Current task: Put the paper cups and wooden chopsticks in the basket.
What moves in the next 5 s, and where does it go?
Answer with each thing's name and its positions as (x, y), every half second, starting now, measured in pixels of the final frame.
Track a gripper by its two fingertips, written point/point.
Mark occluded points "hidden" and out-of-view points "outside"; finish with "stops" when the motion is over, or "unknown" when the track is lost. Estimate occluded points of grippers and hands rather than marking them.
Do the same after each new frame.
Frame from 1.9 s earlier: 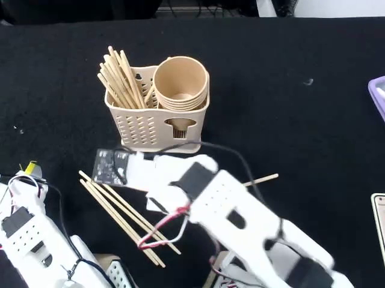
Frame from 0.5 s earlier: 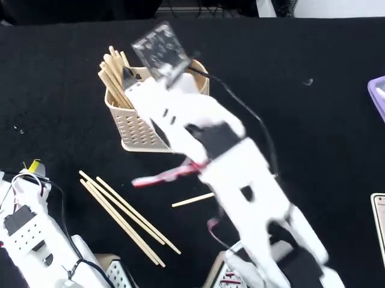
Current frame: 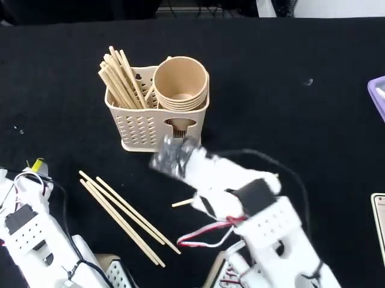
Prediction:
wooden chopstick: (225, 190) (225, 190) (225, 190) (226, 193) (229, 206) (229, 206) (228, 207) (170, 203) (135, 203) hidden hidden
right gripper: (202, 185)/(211, 168) (218, 202)/(220, 185) (218, 205)/(218, 187) (215, 204)/(214, 189) (217, 212)/(215, 200) (211, 214)/(210, 208) (207, 208)/(207, 203) (157, 200)/(159, 195) (128, 206)/(132, 199) (121, 214)/(129, 201) (124, 212)/(133, 199)

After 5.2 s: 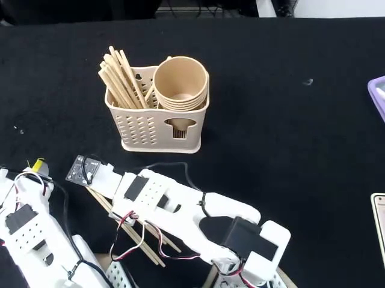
wooden chopstick: hidden hidden (145, 209) (147, 208) (150, 208) (145, 207) (147, 194) (150, 182) (146, 156) (139, 46) (144, 71)
wooden chopstick: (138, 215) (143, 213) (146, 211) (146, 211) (146, 211) (144, 209) (147, 196) (149, 183) (145, 158) (138, 46) (143, 72)
wooden chopstick: (122, 208) (128, 206) (133, 205) (133, 205) (133, 207) (131, 211) stops
right gripper: (126, 211)/(134, 198) (132, 210)/(138, 199) (138, 208)/(142, 199) (138, 208)/(144, 195) (138, 210)/(143, 200) (137, 206)/(140, 201) (141, 195)/(144, 189) (145, 183)/(148, 178) (144, 160)/(147, 154) (131, 43)/(143, 38) (127, 54)/(148, 46)

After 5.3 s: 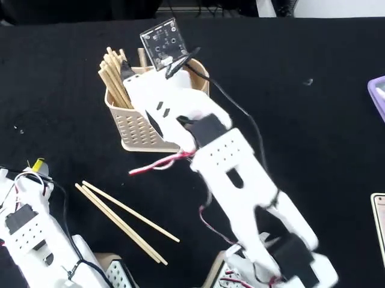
wooden chopstick: (146, 88) (132, 91) stops
wooden chopstick: (131, 211) (131, 211) (131, 211) (133, 211) (140, 211) (144, 208) hidden hidden (142, 206) (138, 203) (132, 145)
wooden chopstick: (125, 225) (125, 225) (125, 225) (126, 223) (134, 216) (144, 211) hidden hidden (150, 211) stops
wooden chopstick: (117, 223) (117, 223) (117, 223) (121, 223) (134, 218) (135, 211) (135, 211) hidden (141, 212) stops
right gripper: (124, 60)/(152, 50) (128, 157)/(146, 145) (125, 234)/(132, 215) (129, 232)/(135, 211) (141, 222)/(145, 209) (144, 215)/(149, 201) (139, 216)/(143, 203) (138, 210)/(140, 202) (143, 208)/(145, 203) (138, 205)/(140, 200) (131, 148)/(136, 144)

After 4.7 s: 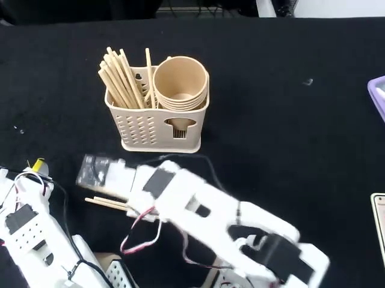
wooden chopstick: (152, 88) (152, 88) (152, 88) (145, 89) (140, 89) stops
wooden chopstick: (135, 200) (131, 108) (125, 63) (129, 77) (134, 90) stops
wooden chopstick: (150, 211) (150, 211) (150, 211) (150, 211) hidden hidden hidden (152, 193) (153, 125) (129, 48) (129, 93)
wooden chopstick: (141, 212) (141, 212) (141, 212) (141, 212) hidden hidden hidden (147, 194) (150, 124) (126, 44) (128, 94)
right gripper: (135, 203)/(137, 198) (129, 112)/(135, 108) (123, 67)/(129, 63) (130, 71)/(143, 63) (135, 123)/(148, 112) (132, 200)/(138, 185) (135, 207)/(138, 195) (139, 196)/(141, 190) (147, 128)/(155, 121) (120, 50)/(134, 41) (122, 72)/(142, 57)

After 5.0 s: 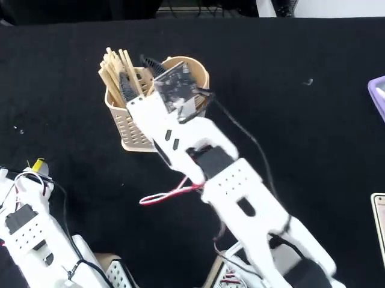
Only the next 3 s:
left gripper: (25, 187)/(31, 182) (39, 187)/(45, 183) (62, 188)/(68, 185) (92, 188)/(97, 188) (100, 191)/(105, 192) (93, 192)/(98, 192) (87, 192)/(92, 192)
right gripper: (122, 72)/(142, 57) (206, 120)/(216, 115) (243, 152)/(248, 150) (248, 171)/(252, 171) (251, 180)/(256, 179) (253, 182)/(258, 182) (254, 182)/(259, 182)

